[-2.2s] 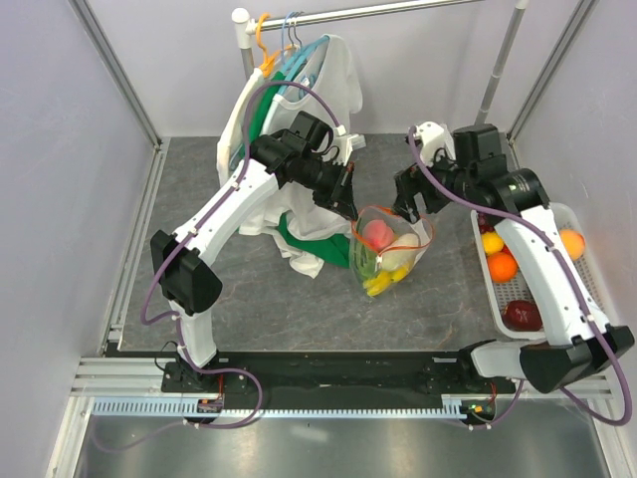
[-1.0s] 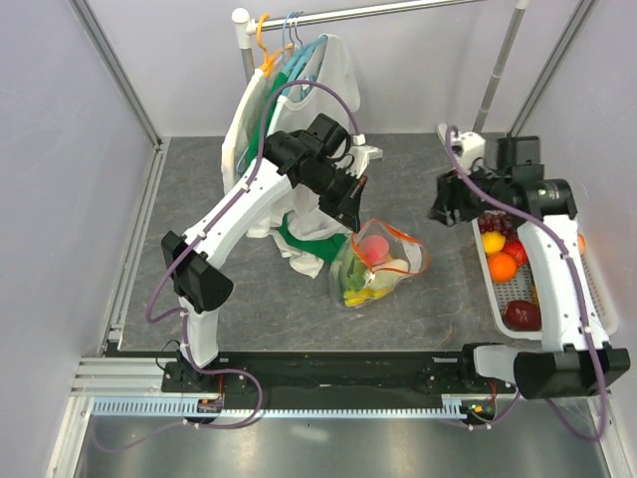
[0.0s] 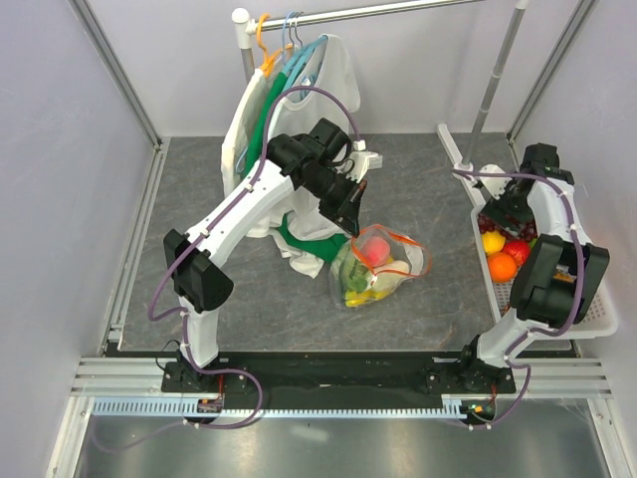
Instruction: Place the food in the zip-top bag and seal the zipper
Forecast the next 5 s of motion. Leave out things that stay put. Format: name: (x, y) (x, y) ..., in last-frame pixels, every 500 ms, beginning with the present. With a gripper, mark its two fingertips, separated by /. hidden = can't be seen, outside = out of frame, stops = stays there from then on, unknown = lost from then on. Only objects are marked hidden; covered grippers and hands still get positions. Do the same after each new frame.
clear zip-top bag with orange zipper: (378, 265) (378, 265) (378, 265) (378, 265) (376, 265) (375, 265) (371, 264) (364, 264) (367, 267) (365, 265) (363, 263)
bunch of dark red grapes: (510, 226) (509, 225) (506, 215) (481, 184) (386, 237) (374, 236) (396, 251) (378, 265) (377, 267) (368, 263) (358, 259)
orange fruit: (502, 267) (504, 270) (513, 282) stops
robot's right gripper: (511, 232)/(530, 208) (518, 236)/(524, 225) (530, 210)/(530, 210) (505, 172)/(505, 172) (405, 236)/(405, 236) (392, 237)/(392, 237) (411, 255)/(411, 255) (387, 269)/(389, 264) (400, 258)/(420, 241) (403, 276)/(417, 271) (397, 271)/(397, 271)

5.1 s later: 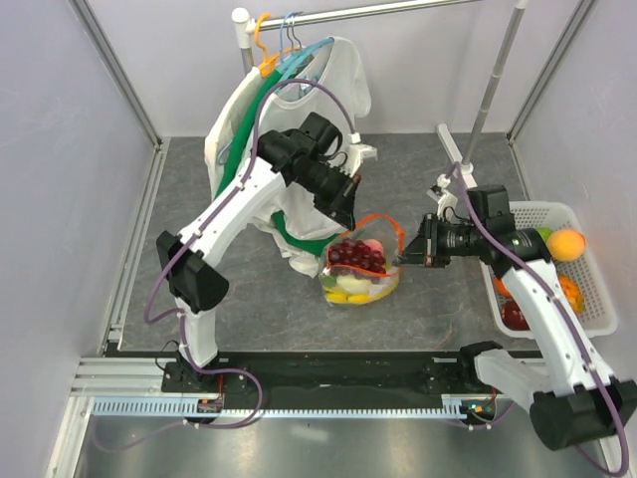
clear zip-top bag with orange zipper: (362, 263) (407, 297) (409, 298) (409, 299) (404, 294) (381, 273) (385, 280) (378, 284) (375, 285) (373, 282) (374, 279)
bunch of dark red grapes: (356, 258) (382, 271) (384, 273) (385, 276) (384, 273) (376, 263) (377, 271) (370, 277) (367, 279) (364, 275) (365, 270)
robot's left gripper: (356, 229)/(356, 229) (361, 253)/(361, 253) (318, 269)/(328, 296) (343, 271)/(355, 293) (360, 282)/(362, 286) (351, 266)/(351, 266) (341, 279)/(341, 279) (338, 277)/(338, 277) (336, 278)/(336, 278) (332, 272)/(332, 272) (326, 266)/(326, 266)
robot's right gripper: (394, 262)/(394, 262) (392, 265)/(392, 265) (403, 271)/(403, 271) (405, 275)/(405, 275) (405, 275)/(405, 275) (415, 268)/(415, 268) (411, 277)/(421, 271) (421, 255)/(444, 241) (423, 279)/(438, 249) (422, 291)/(425, 259) (428, 252)/(428, 252)

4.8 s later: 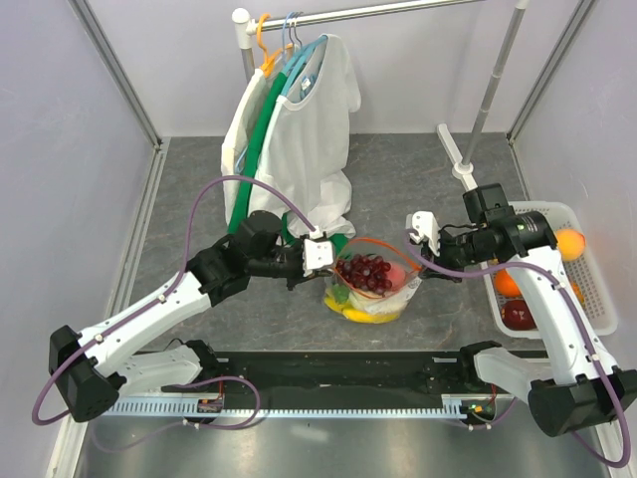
robot's left gripper: (332, 271)/(332, 271) (323, 261)/(323, 261) (312, 252)/(320, 278) (317, 266)/(323, 289) (328, 268)/(330, 277) (324, 276)/(327, 295) (333, 282)/(335, 286) (332, 279)/(332, 279) (331, 280)/(331, 280) (331, 279)/(331, 279) (328, 275)/(328, 275)
robot's right gripper: (420, 274)/(420, 274) (433, 266)/(433, 266) (430, 272)/(430, 272) (429, 272)/(429, 272) (428, 271)/(428, 271) (428, 270)/(428, 270) (428, 268)/(428, 268) (417, 265)/(421, 227) (352, 276)/(351, 247) (326, 281)/(325, 260) (327, 266)/(327, 266)

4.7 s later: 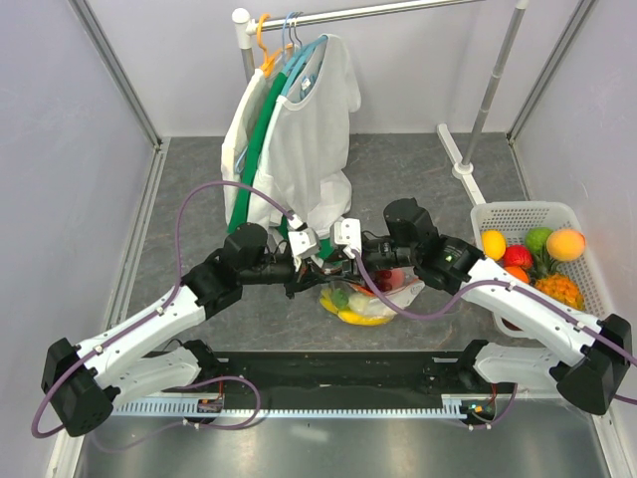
clear zip-top bag with orange zipper: (373, 289) (372, 289) (368, 292) (365, 291) (364, 289) (370, 290) (374, 291) (372, 289) (370, 289) (366, 288) (358, 291)
bunch of dark red grapes: (367, 279) (366, 279) (364, 283) (363, 281) (359, 278) (364, 280) (366, 280) (361, 276) (359, 277) (355, 275) (350, 277)
robot's left gripper: (330, 278)/(330, 278) (327, 274)/(327, 274) (322, 265)/(326, 279) (328, 260)/(330, 272) (326, 265)/(326, 265) (308, 252)/(308, 252) (315, 250)/(321, 277) (338, 257)/(342, 282) (342, 268)/(342, 268) (333, 261)/(333, 261) (321, 258)/(321, 258)
robot's right gripper: (326, 277)/(325, 262) (331, 266)/(331, 266) (341, 268)/(341, 268) (330, 262)/(330, 262) (331, 262)/(331, 262) (363, 264)/(363, 264) (363, 265)/(363, 265) (352, 261)/(352, 261) (351, 265)/(351, 265) (357, 263)/(357, 263) (379, 269)/(379, 269)

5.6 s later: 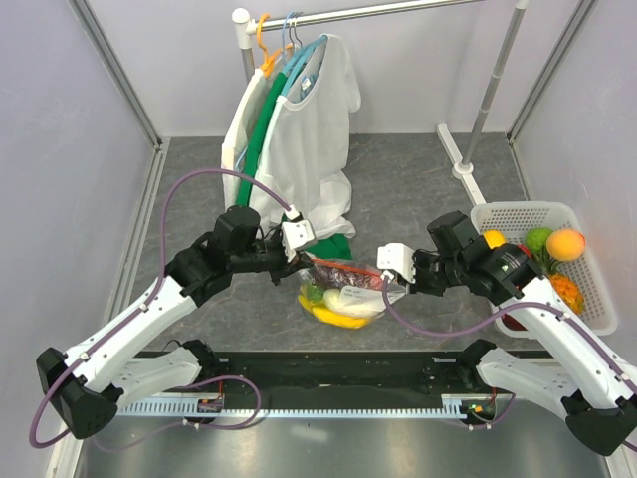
clear zip-top bag with orange zipper: (349, 292) (349, 293) (351, 294) (352, 295) (358, 295) (379, 289) (393, 256) (390, 215) (383, 200) (402, 229) (418, 254)
bunch of dark red grapes: (341, 278) (343, 279) (345, 280) (348, 282) (355, 281) (377, 274) (394, 247) (397, 211) (392, 197) (417, 231) (439, 261)
robot's left gripper: (312, 262)/(312, 262) (312, 262)/(312, 262) (318, 265)/(318, 265) (323, 265)/(323, 265) (324, 266)/(324, 266) (320, 233)/(331, 265) (311, 208)/(329, 245) (307, 212)/(325, 248) (300, 214)/(319, 250) (301, 216)/(320, 251) (286, 222)/(307, 253)
robot's right gripper: (406, 281)/(406, 281) (417, 292)/(418, 283) (385, 279)/(388, 260) (354, 280)/(354, 269) (355, 277)/(355, 277) (375, 263)/(375, 263) (400, 233)/(400, 233) (402, 191)/(402, 191) (402, 187)/(402, 187) (427, 247)/(427, 248) (414, 252)/(435, 271)

